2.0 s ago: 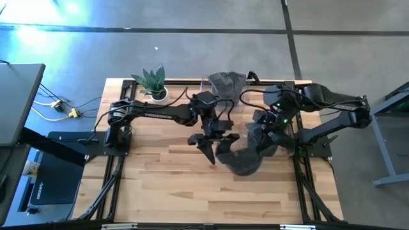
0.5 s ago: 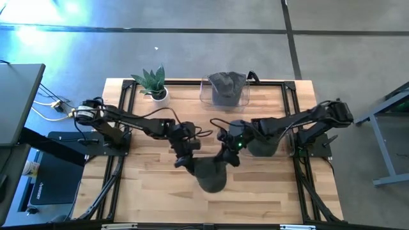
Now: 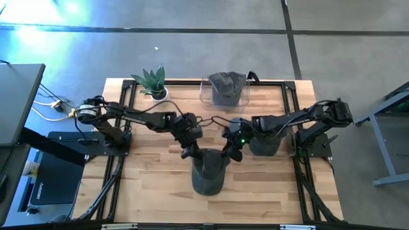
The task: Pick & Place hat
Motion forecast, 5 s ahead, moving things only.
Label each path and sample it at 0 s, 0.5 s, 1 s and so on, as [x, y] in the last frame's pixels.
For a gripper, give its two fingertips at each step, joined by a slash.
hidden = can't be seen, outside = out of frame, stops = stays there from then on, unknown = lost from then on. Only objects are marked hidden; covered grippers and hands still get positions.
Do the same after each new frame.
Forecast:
dark green baseball cap: [210, 172] [208, 172] [209, 175] [212, 172] [214, 171] [214, 170] [214, 170] [212, 172] [212, 168] [214, 168] [230, 164]
robot's left gripper: [201, 156]/[201, 160] [195, 156]/[196, 164] [199, 163]/[198, 165] [198, 161]/[197, 161] [203, 160]/[201, 163] [207, 165]/[199, 172] [203, 167]/[203, 168] [202, 161]/[202, 161] [202, 160]/[202, 160] [205, 157]/[205, 157] [209, 153]/[205, 157]
robot's right gripper: [221, 156]/[221, 153] [216, 153]/[215, 144] [210, 158]/[207, 150] [218, 171]/[212, 167] [217, 170]/[216, 170] [219, 164]/[219, 164] [225, 168]/[225, 167] [236, 180]/[229, 176] [226, 171]/[221, 166] [219, 165]/[219, 165] [234, 164]/[233, 164]

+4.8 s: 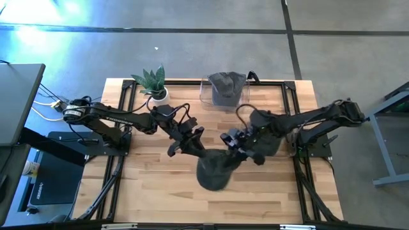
dark green baseball cap: [218, 169] [248, 155] [259, 143] [267, 137] stops
robot's left gripper: [207, 155]/[205, 157] [212, 149]/[207, 155] [214, 144]/[211, 150] stops
robot's right gripper: [224, 166]/[224, 166] [253, 154]/[253, 154] [272, 139]/[272, 139] [272, 143]/[272, 143] [268, 147]/[268, 146] [271, 139]/[272, 134] [275, 122]/[280, 116] [260, 147]/[260, 142] [261, 126]/[263, 123] [276, 148]/[277, 145] [275, 126]/[276, 125]

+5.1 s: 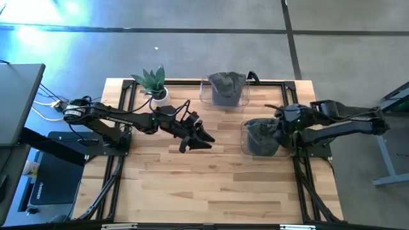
robot's left gripper: [215, 142]/[212, 148] [215, 142]/[212, 148] [215, 144]/[212, 149] [209, 120]/[211, 123] [207, 94]/[210, 96] [207, 93]/[211, 96] [206, 99]/[209, 102] [206, 109]/[209, 112] [199, 108]/[201, 112] [194, 103]/[197, 107] [195, 109]/[197, 113]
robot's right gripper: [270, 132]/[270, 131] [262, 144]/[262, 144] [251, 136]/[251, 136] [238, 98]/[238, 98] [231, 67]/[231, 66] [234, 79]/[234, 79] [233, 84]/[233, 84] [221, 76]/[221, 76] [235, 92]/[235, 92] [252, 138]/[252, 138] [260, 136]/[260, 136]

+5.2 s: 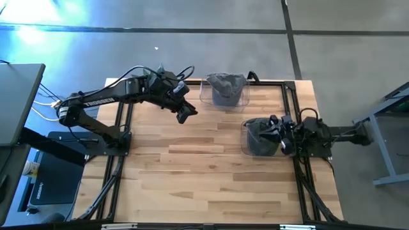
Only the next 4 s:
robot's left gripper: [195, 109]/[197, 113] [187, 106]/[190, 110] [164, 93]/[166, 97] [159, 98]/[161, 101] [164, 117]/[164, 117] [162, 124]/[162, 124] [163, 125]/[163, 125] [163, 133]/[163, 133] [163, 133]/[163, 133]

